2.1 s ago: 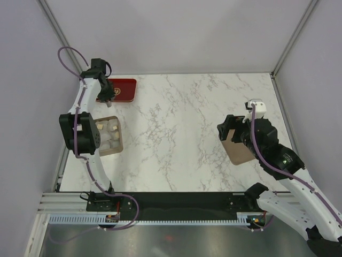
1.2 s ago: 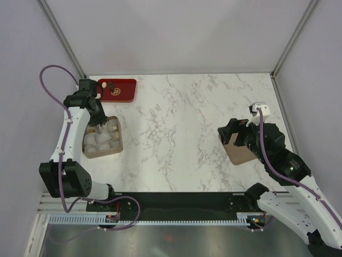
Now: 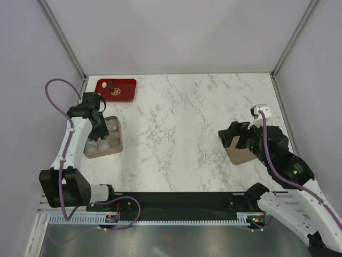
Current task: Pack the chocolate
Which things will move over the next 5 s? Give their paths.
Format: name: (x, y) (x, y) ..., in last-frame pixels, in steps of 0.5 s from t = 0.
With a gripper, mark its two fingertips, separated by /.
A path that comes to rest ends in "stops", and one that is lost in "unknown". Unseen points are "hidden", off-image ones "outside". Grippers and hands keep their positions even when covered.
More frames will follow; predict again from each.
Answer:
robot's left gripper: (97, 140)/(104, 138) (96, 133)/(104, 130) (98, 106)/(105, 104) (104, 99)/(111, 97) (107, 100)/(114, 98) (107, 99)/(115, 98) (109, 98)/(114, 97) (109, 97)/(114, 96) (102, 105)/(107, 104) (94, 129)/(99, 127) (90, 140)/(96, 138)
robot's right gripper: (219, 131)/(238, 128) (218, 130)/(237, 128) (216, 130)/(235, 128) (215, 126)/(234, 124) (215, 123)/(234, 121) (213, 123)/(232, 122) (212, 123)/(232, 122) (213, 124)/(232, 123) (213, 125)/(232, 124) (213, 130)/(231, 128) (212, 133)/(230, 129)

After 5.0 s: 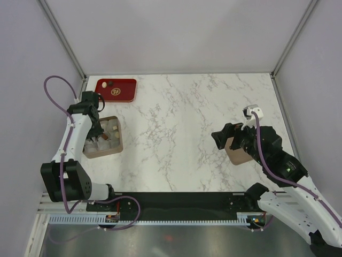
robot's left gripper: (90, 140)/(96, 138) (91, 143)/(96, 142) (90, 145)/(98, 142) (88, 131)/(96, 128) (96, 105)/(103, 103) (99, 98)/(106, 97) stops
robot's right gripper: (212, 133)/(230, 129) (213, 134)/(230, 130) (212, 134)/(230, 130) (212, 134)/(230, 130) (214, 130)/(234, 127) (215, 127)/(234, 126) (214, 125)/(234, 124) stops

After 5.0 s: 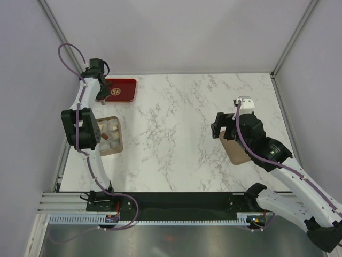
robot's left gripper: (98, 100)/(105, 98) (98, 100)/(105, 98) (98, 100)/(105, 98) (99, 102)/(106, 100) (99, 104)/(107, 101) (98, 102)/(105, 101) (97, 103)/(104, 102) (98, 103)/(105, 102) (97, 104)/(104, 103) (99, 105)/(106, 105) (102, 104)/(107, 103)

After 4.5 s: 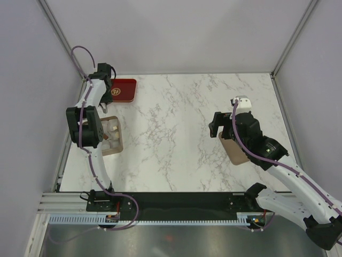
robot's left gripper: (99, 105)/(106, 105) (102, 104)/(107, 103) (98, 99)/(104, 98) (100, 131)/(106, 129) (106, 145)/(112, 143) (106, 150)/(112, 148) (107, 150)/(113, 147) (106, 150)/(114, 147) (98, 124)/(106, 120) (103, 101)/(110, 99) (101, 91)/(107, 89)
robot's right gripper: (210, 125)/(229, 123) (210, 125)/(230, 123) (211, 126)/(230, 125) (211, 130)/(229, 128) (211, 132)/(229, 129) (212, 132)/(231, 129) (214, 132)/(232, 129) (214, 132)/(233, 129) (213, 132)/(232, 129) (213, 129)/(233, 126) (213, 127)/(232, 126)

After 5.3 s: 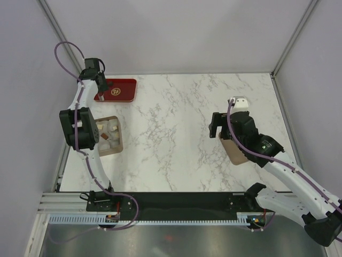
robot's left gripper: (99, 92)/(105, 90) (101, 95)/(107, 94) (101, 95)/(107, 94) (102, 95)/(107, 94) (102, 98)/(107, 97) (103, 102)/(108, 101) (95, 112)/(100, 110) (96, 140)/(101, 138) (98, 149)/(104, 146) (99, 149)/(105, 146) (95, 145)/(103, 142)
robot's right gripper: (210, 126)/(230, 125) (209, 125)/(228, 124) (209, 125)/(228, 124) (208, 125)/(228, 124) (210, 124)/(229, 124) (212, 125)/(231, 125) (212, 128)/(231, 126) (212, 132)/(230, 129) (214, 134)/(232, 130) (216, 135)/(234, 131) (217, 135)/(235, 131)

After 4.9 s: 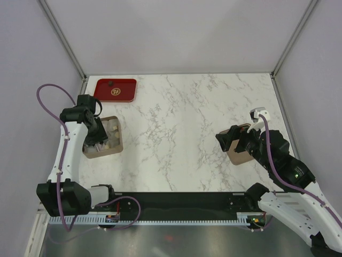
dark round chocolate: (110, 83) hidden hidden hidden hidden hidden hidden (118, 97) (118, 97) hidden hidden
robot's left gripper: (96, 147)/(104, 143) (96, 115)/(104, 111) (104, 94)/(111, 92) (106, 93)/(114, 91) (104, 93)/(112, 91) (106, 94)/(112, 93) (106, 95)/(111, 94) (103, 101)/(107, 100) (107, 102)/(113, 101) (111, 106)/(118, 104) (111, 105)/(118, 103)
robot's right gripper: (216, 135)/(234, 131) (215, 134)/(233, 131) (215, 124)/(234, 123) (211, 119)/(231, 119) (210, 118)/(230, 118) (210, 119)/(230, 119) (211, 118)/(231, 119) (212, 120)/(231, 120) (214, 122)/(233, 121) stops

